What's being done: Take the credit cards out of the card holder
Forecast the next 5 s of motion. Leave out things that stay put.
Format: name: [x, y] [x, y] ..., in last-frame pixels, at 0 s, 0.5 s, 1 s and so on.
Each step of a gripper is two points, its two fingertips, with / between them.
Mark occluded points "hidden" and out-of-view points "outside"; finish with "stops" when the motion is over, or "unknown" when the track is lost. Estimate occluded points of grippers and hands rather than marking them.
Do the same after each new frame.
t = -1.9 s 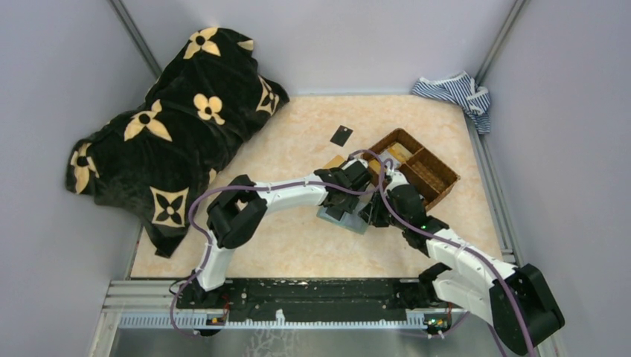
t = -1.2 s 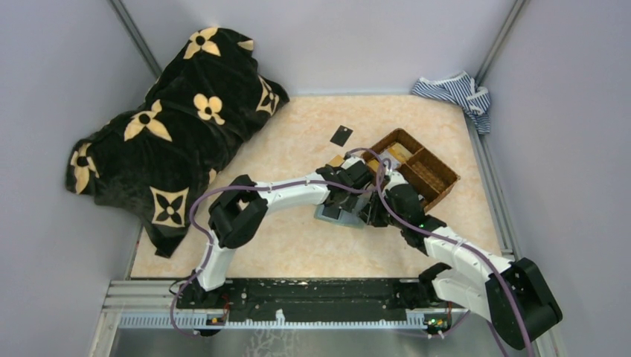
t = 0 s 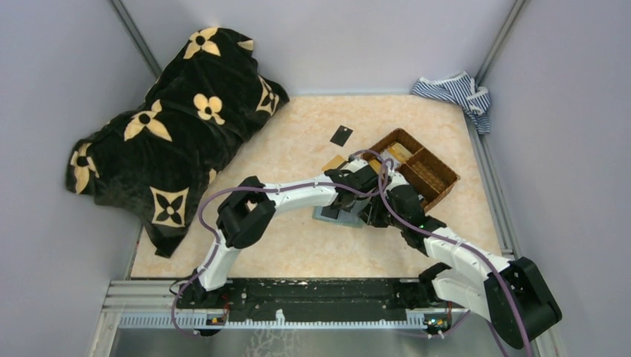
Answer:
robot's left gripper: [327, 196]/[340, 202] [332, 198]/[336, 200] [323, 194]/[341, 202] [321, 194]/[338, 201] [314, 193]/[333, 200] [317, 194]/[332, 199] [319, 195]/[333, 201] [322, 196]/[336, 201] [324, 195]/[337, 199] stops
robot's right gripper: [358, 214]/[362, 214] [358, 214]/[362, 215] [358, 214]/[362, 215] [357, 215]/[361, 215] [356, 215]/[360, 216] [356, 215]/[359, 215] [352, 213]/[356, 212] [340, 215]/[344, 215] [329, 212]/[332, 212] [330, 211]/[333, 211] [335, 207]/[339, 207]

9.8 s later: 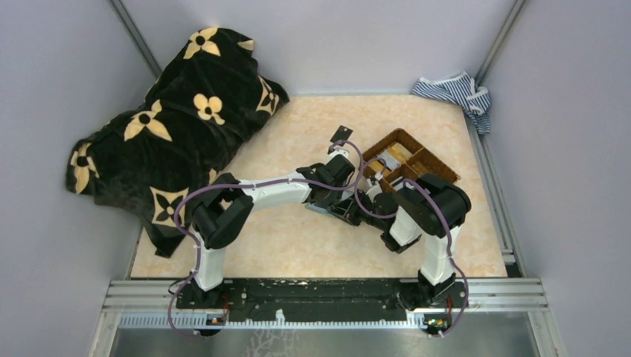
robot's left gripper: [323, 193]/[337, 198] [323, 194]/[336, 198] [323, 193]/[336, 198] [319, 195]/[338, 201] [315, 198]/[335, 203] [307, 203]/[327, 206] [302, 206]/[322, 209] [303, 203]/[324, 206] [291, 208]/[311, 211] stops

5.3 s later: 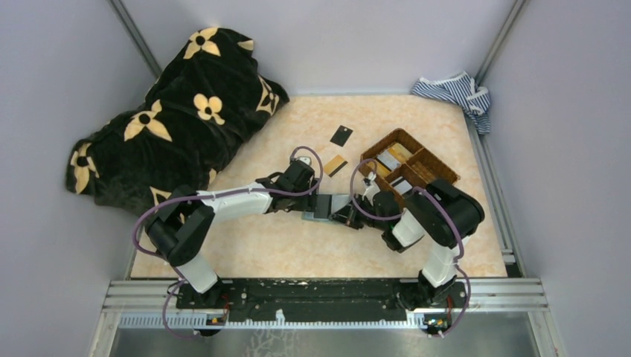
black credit card: [322, 206] [328, 206] [340, 204] [341, 200] [331, 187] [329, 187] [328, 187] [328, 188] [328, 188] [328, 188] [345, 168]
robot's left gripper: [296, 204]/[315, 206] [295, 203]/[315, 205] [295, 203]/[315, 205] [296, 203]/[316, 206] [318, 194]/[325, 199] [321, 191]/[321, 197] [323, 193]/[323, 195] [325, 196]/[325, 196] [326, 197]/[326, 197] [326, 197]/[326, 197] [328, 186]/[326, 189]
robot's right gripper: [329, 216]/[329, 216] [335, 216]/[335, 216] [347, 214]/[347, 214] [350, 211]/[350, 211] [341, 198]/[341, 198] [340, 197]/[340, 197] [339, 198]/[339, 198] [338, 199]/[338, 199] [339, 197]/[340, 196] [334, 190]/[335, 189] [345, 160]/[345, 160]

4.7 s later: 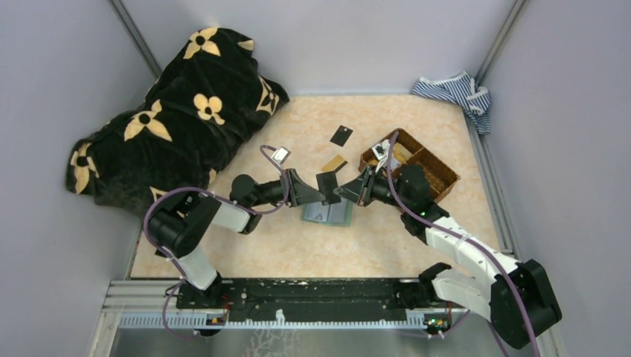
black credit card: [328, 187] [361, 150] [389, 123] [394, 135] hidden hidden hidden hidden hidden [376, 168] [376, 170]
robot's left gripper: [326, 197]/[326, 197] [329, 163]/[332, 168] [322, 163]/[327, 164] [323, 159]/[328, 163] [326, 163]/[330, 167] [328, 163]/[331, 168] [328, 163]/[331, 168] [328, 164]/[331, 169] [328, 164]/[331, 169] [328, 164]/[331, 169] [316, 162]/[328, 167]
robot's right gripper: [335, 188]/[335, 188] [362, 128]/[362, 128] [391, 124]/[391, 124] [391, 138]/[391, 138] [383, 162]/[383, 162] [381, 162]/[381, 162] [377, 169]/[377, 169] [377, 172]/[377, 172] [373, 170]/[377, 167] [370, 155]/[376, 152] [330, 164]/[330, 164]

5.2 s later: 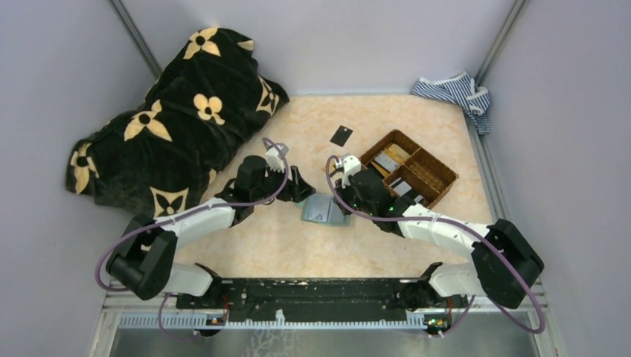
teal card holder: [327, 209] [327, 209] [327, 209] [327, 210] [327, 210] [329, 210] [333, 211] stops
robot's left gripper: [300, 186]/[315, 190] [298, 207]/[316, 210] [312, 208]/[327, 212] [312, 207]/[328, 212] [310, 204]/[328, 208] [312, 207]/[329, 211] [322, 210]/[337, 215] [324, 212]/[339, 217] [326, 212]/[340, 217] [330, 207]/[343, 212] [336, 206]/[348, 211]
robot's right gripper: [333, 198]/[333, 198] [342, 197]/[342, 197] [341, 213]/[341, 213] [340, 214]/[340, 214] [342, 213]/[342, 213] [342, 213]/[342, 213] [342, 212]/[342, 212] [350, 212]/[350, 212] [359, 201]/[369, 200] [348, 212]/[352, 211] [356, 202]/[357, 202]

